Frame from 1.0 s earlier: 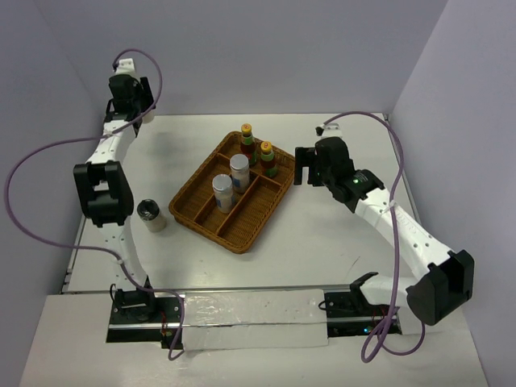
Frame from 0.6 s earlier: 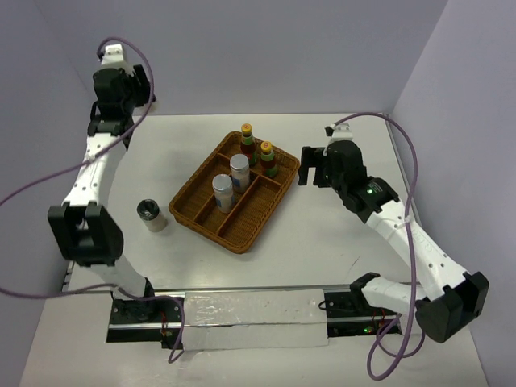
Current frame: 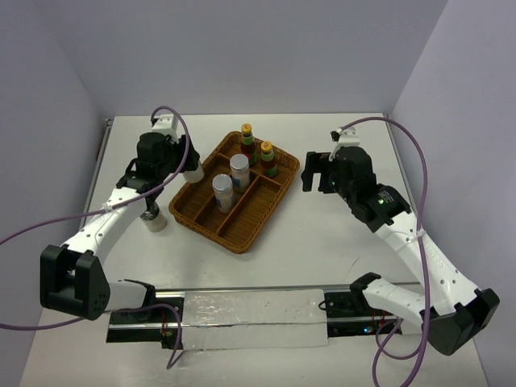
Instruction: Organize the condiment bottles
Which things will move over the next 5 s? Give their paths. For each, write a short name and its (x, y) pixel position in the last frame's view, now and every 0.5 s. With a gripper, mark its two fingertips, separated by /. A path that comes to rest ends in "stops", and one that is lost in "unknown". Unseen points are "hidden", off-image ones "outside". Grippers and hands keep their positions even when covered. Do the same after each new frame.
black-capped white shaker jar: (190, 168) (200, 180) (203, 182) stops
black-capped white shaker jar: (152, 215) (152, 215) (152, 215) (152, 215) (152, 215) (152, 215) (152, 215) (152, 215) (152, 214) (151, 215) (157, 202)
robot's left gripper: (179, 155)/(198, 155) (189, 169)/(207, 168) (193, 174)/(210, 173) (194, 177)/(212, 176) (176, 154)/(203, 150) (143, 179)/(171, 165) (135, 215)/(157, 195) (135, 215)/(156, 196) (140, 217)/(161, 198) (142, 218)/(157, 204) (137, 201)/(157, 192)
robot's right gripper: (302, 175)/(332, 173) (304, 179)/(334, 177) (305, 179)/(335, 177) (305, 181)/(335, 179) (305, 183)/(335, 181) (301, 183)/(330, 180) (298, 185)/(326, 182) (297, 185)/(326, 182) (295, 186)/(324, 183) (295, 186)/(323, 183) (300, 185)/(329, 183)

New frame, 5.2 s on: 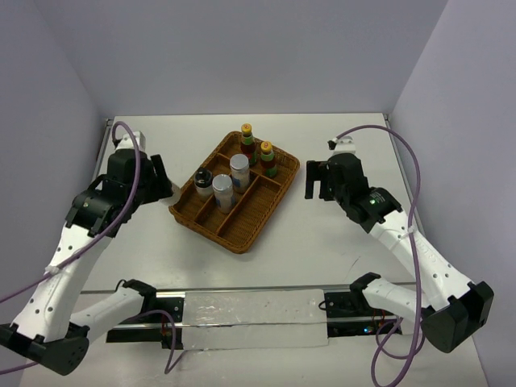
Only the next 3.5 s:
black-capped white shaker jar: (163, 191) (223, 194) (250, 191) (252, 196) (253, 202) (256, 207) stops
robot's left gripper: (147, 188)/(170, 183) (207, 187)/(228, 192) (238, 178)/(258, 185) (242, 184)/(261, 190) (242, 193)/(261, 198) (248, 200)/(266, 206) (246, 197)/(271, 205) (241, 160)/(273, 165)
robot's right gripper: (308, 184)/(338, 183) (329, 183)/(360, 185) (338, 183)/(370, 187) (338, 186)/(370, 189) stops

